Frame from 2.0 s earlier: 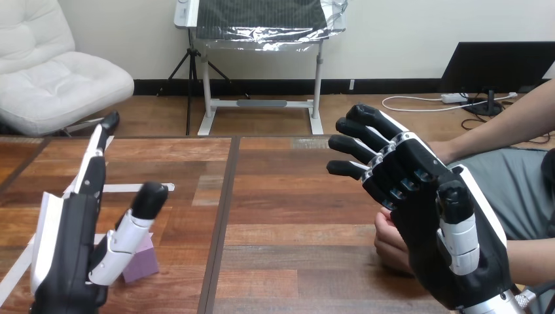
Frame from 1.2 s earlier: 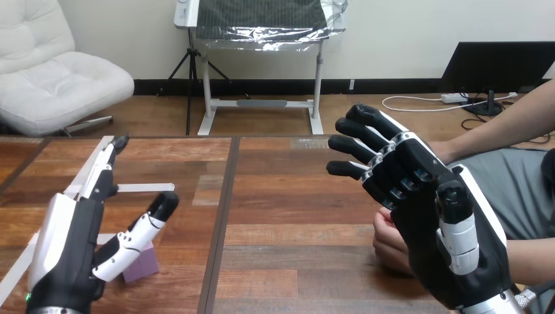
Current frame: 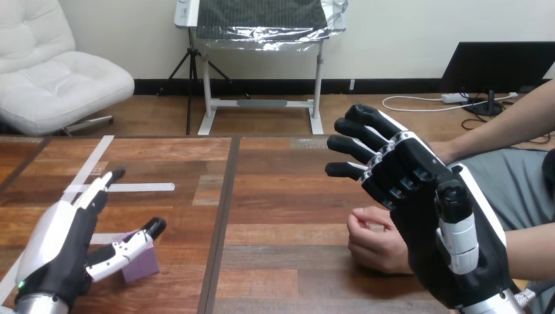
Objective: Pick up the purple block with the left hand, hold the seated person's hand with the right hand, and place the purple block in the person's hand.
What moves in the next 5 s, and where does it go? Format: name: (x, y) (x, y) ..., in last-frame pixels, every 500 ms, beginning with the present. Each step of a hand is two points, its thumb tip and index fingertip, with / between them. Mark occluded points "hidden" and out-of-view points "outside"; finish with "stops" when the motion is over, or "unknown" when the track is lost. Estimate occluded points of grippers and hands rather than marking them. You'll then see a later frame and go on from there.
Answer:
left robot hand: (161, 221)/(122, 171) (163, 233)/(127, 184) (165, 245)/(131, 197) (165, 255)/(135, 208) (165, 263)/(138, 216) (163, 264)/(138, 217) (157, 264)/(135, 214) (148, 263)/(133, 216) (145, 262)/(130, 222) (145, 263)/(130, 227) (148, 268)/(131, 230)

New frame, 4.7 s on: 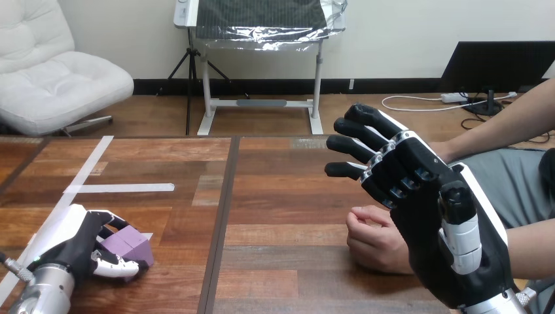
purple block: (129, 252) (128, 256) (126, 259) (132, 257) (140, 236) (148, 207) (155, 186) (161, 172) (162, 165) (158, 163) (155, 164)
left robot hand: (146, 265)/(130, 228) (151, 270)/(131, 231) (153, 274)/(131, 234) (159, 272)/(136, 231) (170, 252)/(143, 208) (181, 225)/(156, 180) (190, 206)/(165, 160) (198, 194)/(171, 145) (201, 185)/(172, 135) (199, 184)/(168, 133) (197, 185)/(166, 134)
right robot hand: (455, 186)/(346, 113) (457, 185)/(348, 112) (457, 184)/(349, 112) (450, 184)/(347, 113) (438, 182)/(344, 118) (433, 179)/(344, 117) (418, 179)/(344, 116) (404, 179)/(349, 116) (403, 181)/(365, 118) (405, 193)/(382, 125) (409, 208)/(392, 137)

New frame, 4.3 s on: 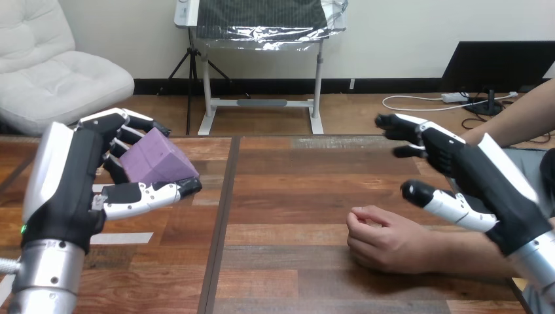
right robot hand: (404, 186)/(377, 120) (407, 202)/(388, 132) (411, 218)/(399, 144) (415, 236)/(408, 164) (422, 253)/(418, 182) (425, 264)/(422, 192) (429, 272)/(422, 196) (432, 282)/(421, 201) (444, 291)/(424, 207) (456, 299)/(425, 213) (461, 300)/(429, 216)

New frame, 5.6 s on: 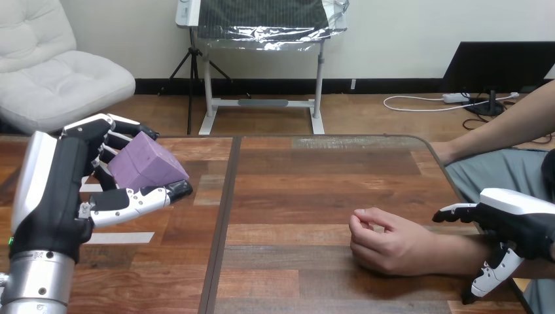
right robot hand: (463, 300)/(434, 219) (463, 304)/(433, 231) (462, 304)/(439, 237) (460, 303)/(441, 238) (458, 300)/(443, 239) (459, 299)/(446, 240) (460, 297)/(449, 240) (460, 295)/(451, 240) (459, 291)/(450, 236) (457, 283)/(448, 231) (454, 273)/(445, 224)
human hand: (355, 212)/(354, 222) (355, 213)/(354, 223) (354, 213)/(353, 223) (354, 213)/(353, 223) (354, 213)/(353, 223) (356, 214)/(354, 224) (358, 215)/(355, 224) (359, 216)/(356, 225) (357, 216)/(348, 228) (359, 206)/(334, 236) (360, 192)/(324, 241)

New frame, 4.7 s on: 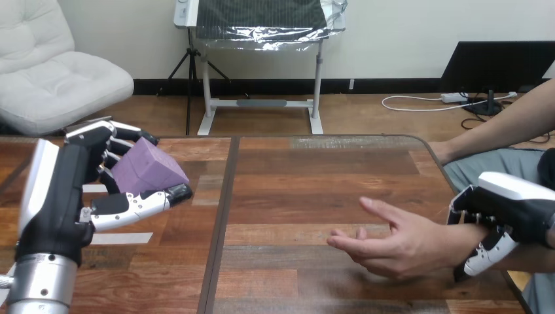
purple block: (150, 171) (154, 174) (161, 173) (170, 174) (180, 173) (188, 167) (201, 157) (217, 149) (238, 143) (259, 143) (266, 146)
left robot hand: (191, 191)/(158, 141) (192, 191)/(161, 145) (197, 187)/(169, 145) (203, 187)/(177, 147) (212, 185)/(186, 148) (219, 179)/(195, 142) (232, 169)/(208, 133) (248, 161)/(224, 124) (270, 155)/(244, 116) (289, 156)/(262, 115) (294, 159)/(268, 118)
right robot hand: (456, 278)/(447, 229) (452, 270)/(444, 221) (446, 262)/(439, 213) (435, 252)/(429, 204) (424, 241)/(418, 194) (410, 234)/(406, 187) (398, 228)/(392, 181) (382, 219)/(377, 173) (371, 212)/(367, 162) (363, 204)/(361, 156) (363, 204)/(361, 156)
human hand: (361, 200)/(328, 240) (360, 186)/(321, 242) (353, 177)/(312, 238) (343, 166)/(301, 232) (332, 155)/(288, 226) (320, 149)/(275, 222) (306, 141)/(261, 216) (291, 128)/(242, 203) (281, 115)/(233, 183) (270, 113)/(243, 175) (270, 116)/(249, 176)

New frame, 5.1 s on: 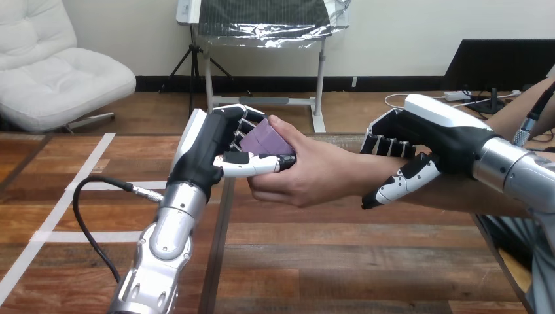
purple block: (267, 147) (271, 150) (275, 153) (277, 155) (277, 156) (277, 157) (276, 159) (272, 167) (268, 176) (269, 178) (274, 175)
left robot hand: (295, 160)/(269, 119) (299, 163)/(273, 123) (303, 165)/(277, 125) (305, 166)/(280, 128) (301, 159)/(278, 131) (298, 152)/(276, 133) (293, 145)/(273, 136) (283, 149)/(267, 145) (277, 158)/(262, 154) (248, 155)/(237, 147) (203, 143)/(197, 128)
right robot hand: (363, 205)/(361, 157) (365, 207)/(362, 160) (366, 210)/(363, 164) (366, 212)/(363, 166) (364, 213)/(361, 166) (361, 214)/(359, 166) (359, 214)/(357, 166) (357, 216)/(355, 171) (356, 220)/(352, 177) (359, 211)/(351, 166) (365, 194)/(352, 142)
human hand: (271, 117)/(250, 177) (274, 121)/(254, 179) (278, 124)/(257, 182) (281, 126)/(259, 183) (281, 126)/(259, 183) (282, 127)/(259, 183) (281, 128)/(258, 184) (277, 136)/(255, 188) (273, 146)/(251, 195) (274, 149)/(251, 194) (280, 147)/(253, 188)

